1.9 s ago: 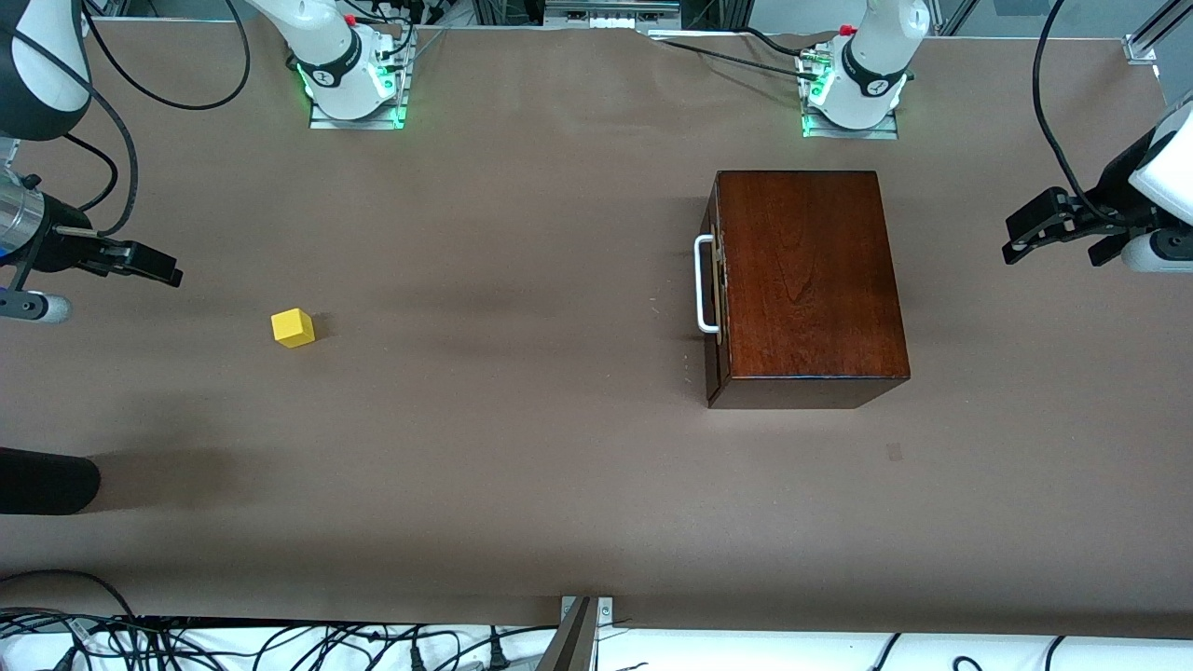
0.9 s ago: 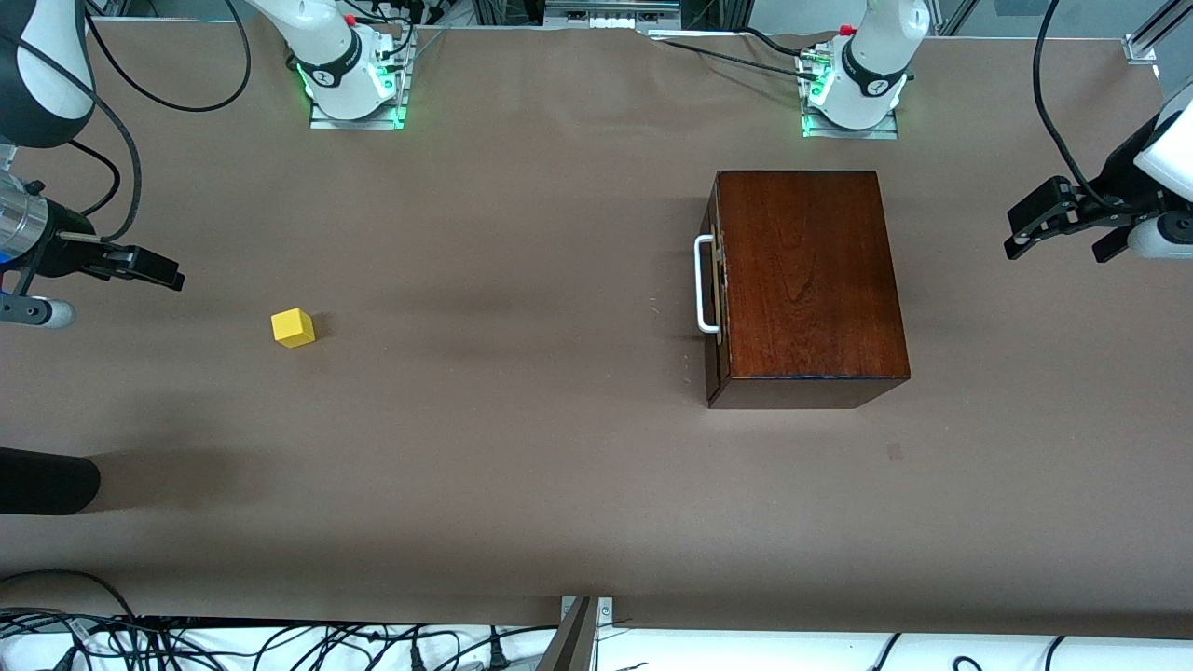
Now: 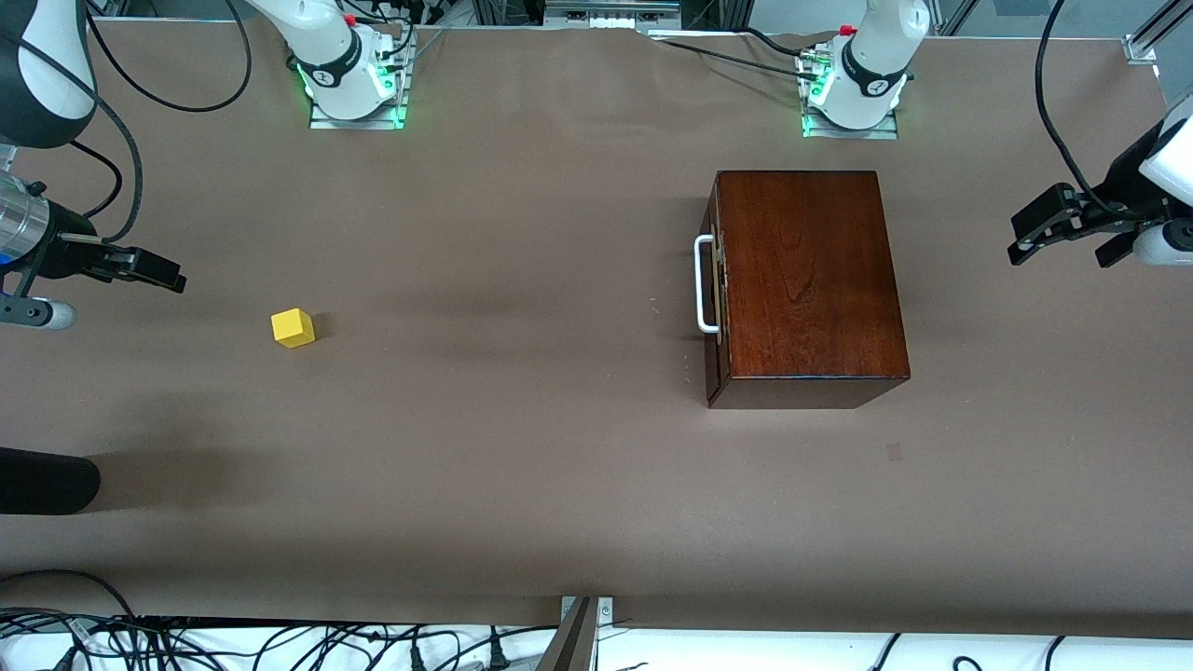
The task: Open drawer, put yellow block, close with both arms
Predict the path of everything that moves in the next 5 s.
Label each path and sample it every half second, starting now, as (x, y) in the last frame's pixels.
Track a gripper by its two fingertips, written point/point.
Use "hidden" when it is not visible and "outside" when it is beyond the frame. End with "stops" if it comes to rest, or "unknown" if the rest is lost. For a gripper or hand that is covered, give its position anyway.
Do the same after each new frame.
robot's left gripper: (1014, 256)/(1096, 258) (1013, 270)/(1095, 272) (1002, 276)/(1084, 279) (1001, 275)/(1082, 279) (996, 275)/(1077, 279) (882, 270)/(959, 284) (736, 249)/(806, 263) (646, 251)/(706, 253) (634, 275)/(688, 271) (647, 288)/(699, 282) (653, 293)/(705, 288)
robot's right gripper: (115, 276)/(180, 286) (125, 282)/(189, 291) (129, 282)/(193, 291) (135, 282)/(198, 291) (138, 282)/(200, 291) (140, 283)/(203, 291) (156, 297)/(218, 296) (191, 315)/(247, 298) (224, 320)/(275, 299) (236, 327)/(286, 306) (249, 338)/(297, 318)

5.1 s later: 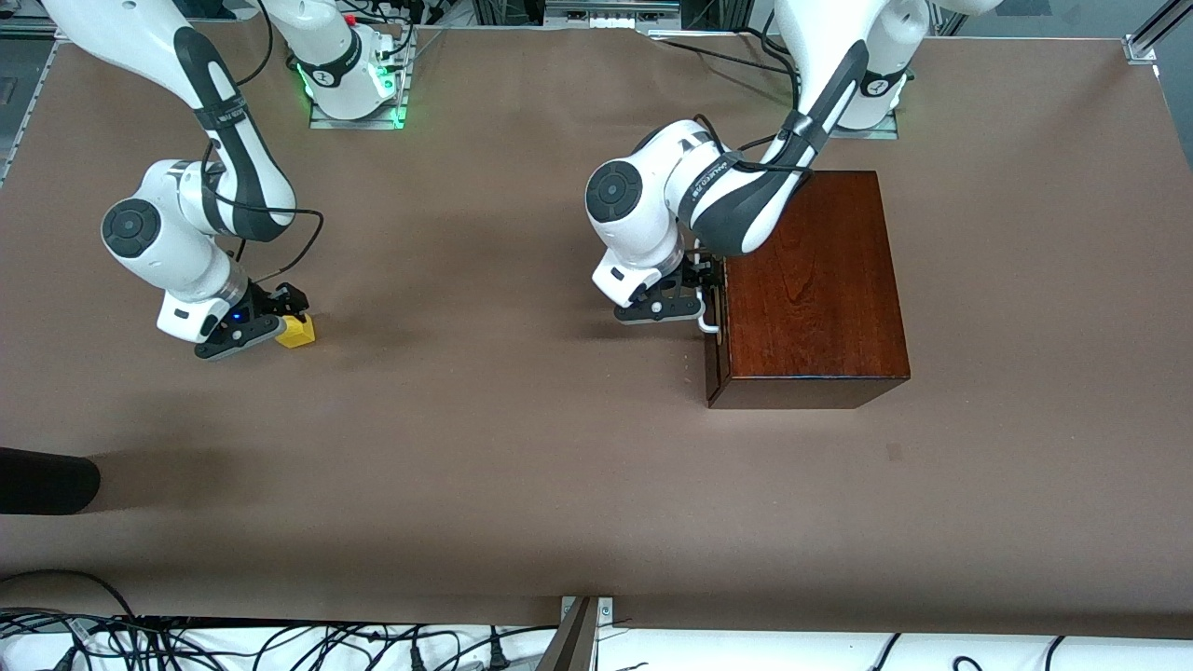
yellow block: (293, 328) (293, 328) (293, 328) (292, 330) (289, 334) (272, 342) (267, 351) (267, 357) (285, 354) (303, 351) (358, 334)
wooden drawer with white handle: (792, 287) (789, 287) (775, 287) (748, 287) (725, 287) stops
robot's left gripper: (654, 294)/(705, 288) (646, 297)/(697, 293) (629, 301)/(680, 297) (603, 296)/(654, 294) (580, 296)/(631, 295) (573, 302)/(624, 299) (573, 302)/(624, 300) (572, 299)/(624, 296) (579, 285)/(632, 280) (595, 251)/(656, 243) (710, 235)/(778, 233)
robot's right gripper: (252, 339)/(299, 319) (259, 343)/(306, 322) (265, 341)/(311, 322) (281, 338)/(307, 326) (275, 340)/(302, 329) (255, 350)/(284, 336) (245, 363)/(276, 348) (250, 365)/(282, 348) (253, 364)/(285, 347) (280, 360)/(312, 341) (329, 352)/(359, 331)

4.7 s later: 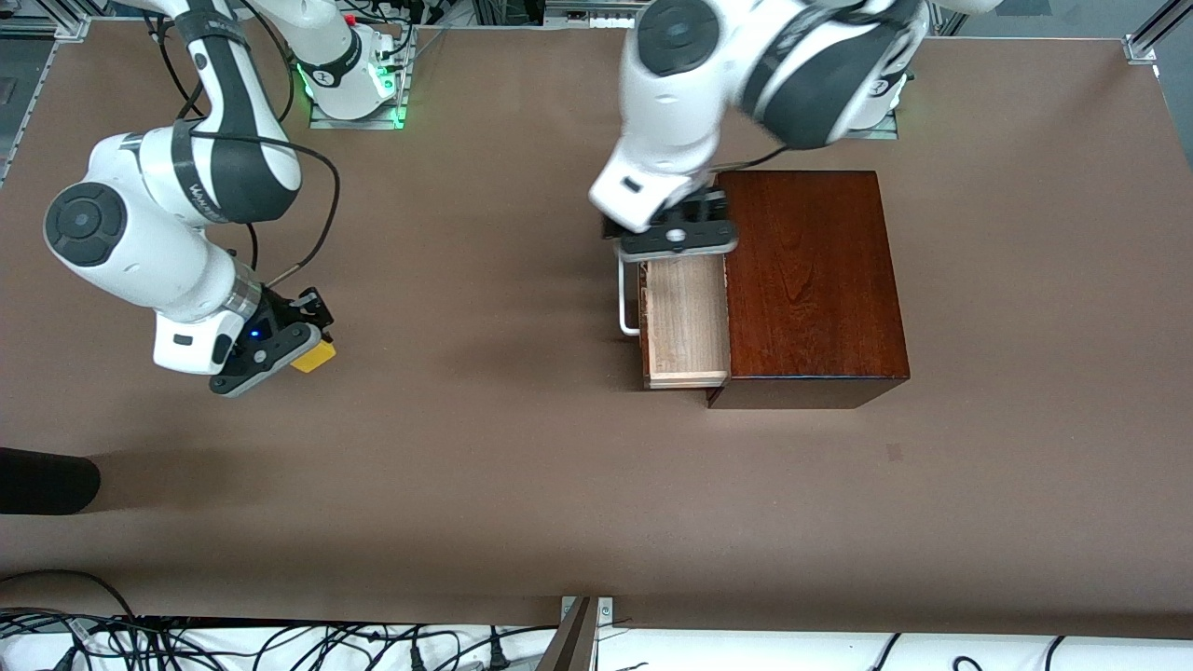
yellow block: (309, 350) (389, 324) (469, 297) (533, 280) (588, 261) (630, 252) (669, 249) (678, 253) (672, 263) (668, 271) (671, 276)
robot's left gripper: (630, 243)/(695, 237) (762, 231)/(832, 233) (910, 244)/(984, 253) (953, 240)/(1028, 250) (982, 243)/(1058, 250) (1007, 242)/(1083, 246) stops
robot's right gripper: (294, 359)/(325, 339) (360, 345)/(389, 322) (448, 313)/(474, 287) (517, 291)/(540, 263) (573, 275)/(593, 246) (634, 259)/(649, 229) (669, 266)/(679, 236) (672, 270)/(676, 241) (673, 279)/(673, 251) (671, 286)/(669, 259) (672, 293)/(670, 267)

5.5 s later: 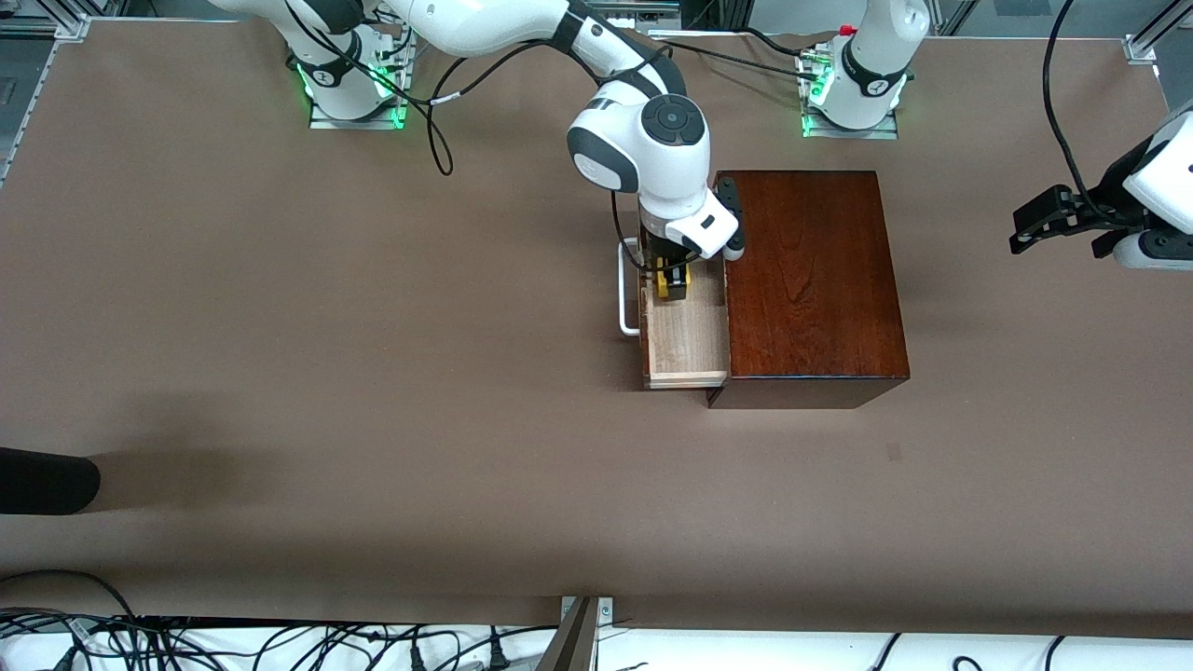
robot's left gripper: (1015, 245)/(1092, 248) (1016, 245)/(1093, 248) (1018, 245)/(1096, 248) (1022, 245)/(1100, 249) (1019, 247)/(1097, 251) (1002, 253)/(1082, 257) (927, 248)/(1006, 250) (750, 222)/(821, 210) (626, 227)/(684, 202) (562, 270)/(609, 239) (539, 298)/(577, 268)
robot's right gripper: (675, 296)/(671, 263) (678, 280)/(674, 233) (624, 269)/(628, 215) (506, 311)/(530, 251) (418, 334)/(460, 277) (264, 308)/(333, 276) (141, 272)/(215, 262) (129, 257)/(202, 258) (120, 248)/(188, 256) stops

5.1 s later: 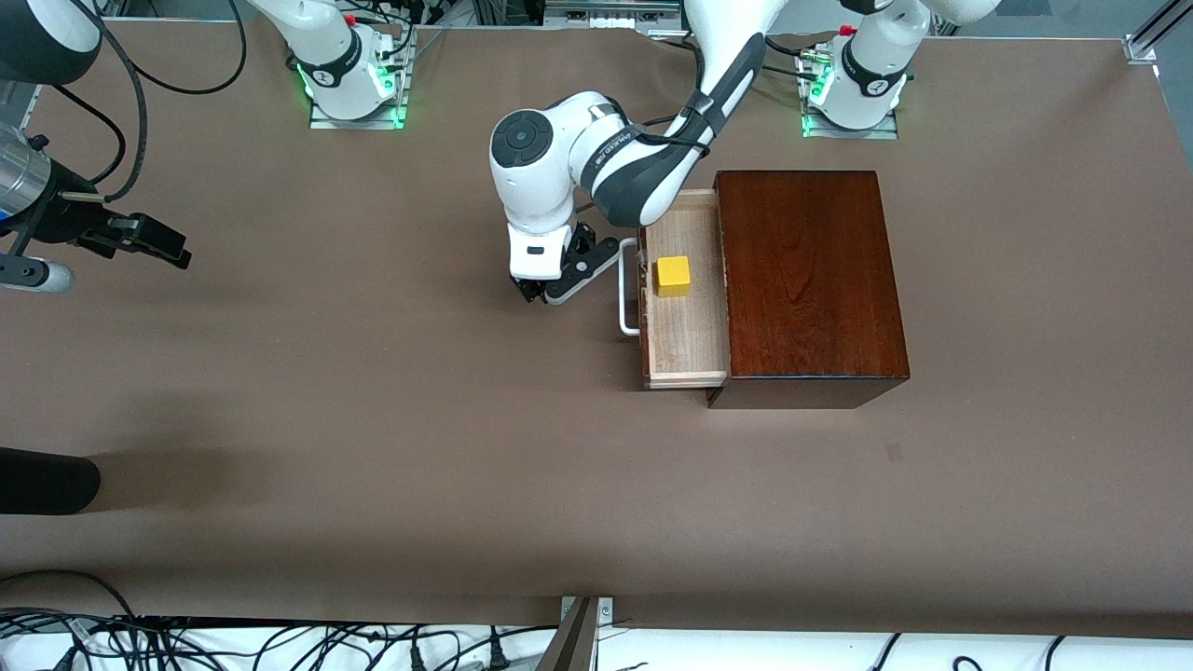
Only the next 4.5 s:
wooden drawer with white handle: (716, 287) (716, 287) (716, 287) (721, 287) (735, 287) (758, 287) (780, 287) (794, 287) stops
robot's left gripper: (541, 297)/(575, 270) (576, 301)/(581, 297) (597, 310)/(598, 310) (613, 310)/(614, 309) (628, 308)/(628, 308) (681, 307)/(681, 306) (681, 302)/(684, 301) (649, 287)/(685, 270) (782, 271)/(847, 256) (928, 255)/(999, 260)

